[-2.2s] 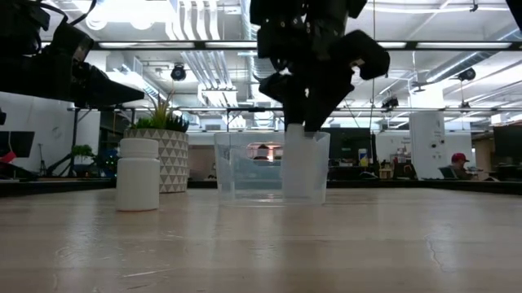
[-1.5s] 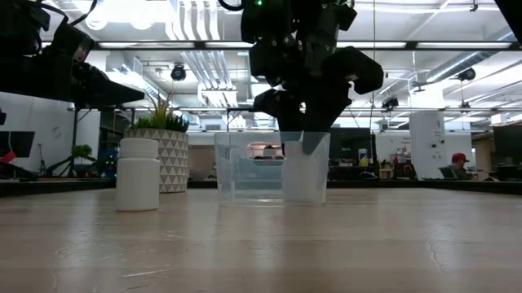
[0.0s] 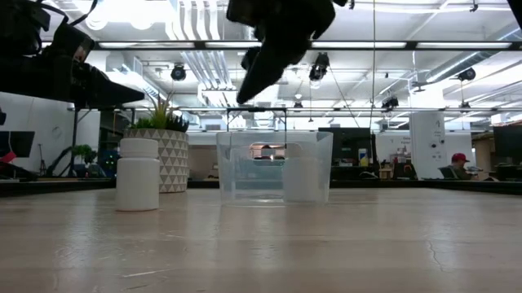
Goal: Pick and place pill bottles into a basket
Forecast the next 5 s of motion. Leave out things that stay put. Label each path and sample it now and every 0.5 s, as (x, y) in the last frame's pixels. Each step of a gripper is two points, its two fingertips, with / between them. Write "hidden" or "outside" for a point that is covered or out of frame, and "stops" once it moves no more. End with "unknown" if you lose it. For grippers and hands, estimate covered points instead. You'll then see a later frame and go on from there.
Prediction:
robot's right gripper: (248, 88)/(240, 101) (268, 54)/(256, 69) (335, 15)/(322, 31) outside/(371, 8) outside/(400, 14) outside/(415, 13) (430, 30)/(409, 43) (417, 68)/(403, 76) (416, 77)/(401, 83) (415, 83)/(400, 89) (415, 86)/(400, 87)

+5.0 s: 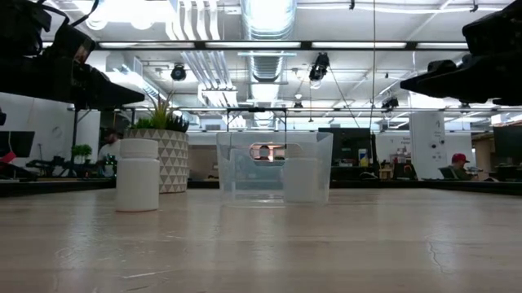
robot's left gripper: (141, 101)/(141, 101) (141, 101)/(141, 101) (145, 73)/(145, 73) outside outside outside (177, 83)/(177, 83) (93, 75)/(93, 75) (3, 26)/(3, 26) outside outside

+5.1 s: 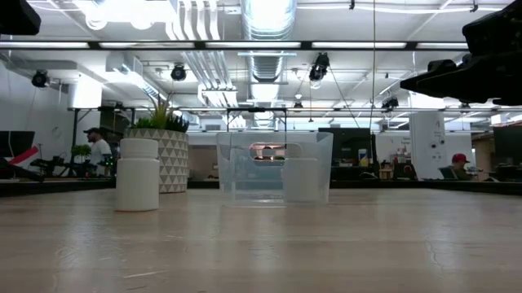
robot's left gripper: outside outside outside outside outside outside outside outside outside outside (21, 89)/outside

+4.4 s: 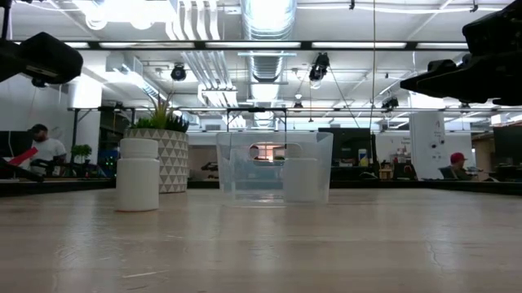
white pill bottle: hidden hidden (101, 61) (132, 68) (183, 79) (214, 93) (230, 111) (247, 128) (247, 146) (245, 163) (245, 171)
robot's left gripper: outside outside (95, 50)/(73, 31) (157, 64)/(149, 51) (193, 73)/(187, 64) (237, 75)/(235, 68) (248, 95)/(248, 92) (252, 111)/(252, 108) (253, 129)/(253, 126) (248, 151)/(248, 148) (250, 154)/(249, 150)

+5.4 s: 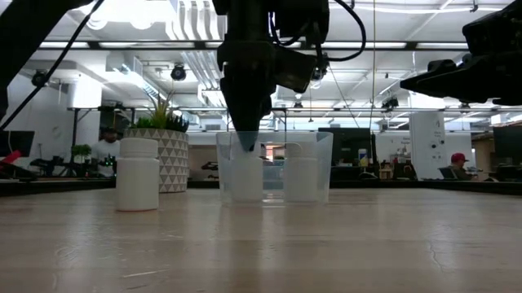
robot's left gripper: (250, 153)/(249, 149) (250, 127)/(249, 119) (244, 82)/(238, 70) (213, 11)/outside outside outside (207, 28)/outside (174, 107)/(135, 96) (183, 106)/(143, 96) (175, 105)/(141, 96) (174, 126)/(140, 119)

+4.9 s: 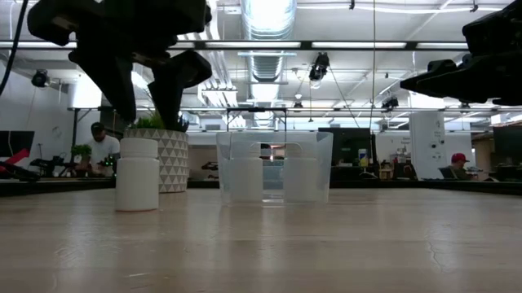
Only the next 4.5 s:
white pill bottle: (138, 175) (138, 175) (138, 175) (137, 175) (136, 174) (139, 164) (153, 128) (184, 98) (207, 96) (223, 107)
robot's left gripper: (174, 123)/(140, 117) (169, 136)/(135, 130) (162, 150)/(127, 146) (164, 150)/(130, 145) (160, 148)/(141, 144) (162, 139)/(144, 135) (175, 104)/(159, 97) (200, 83)/(190, 77) (215, 80)/(208, 75) (244, 93)/(237, 88)

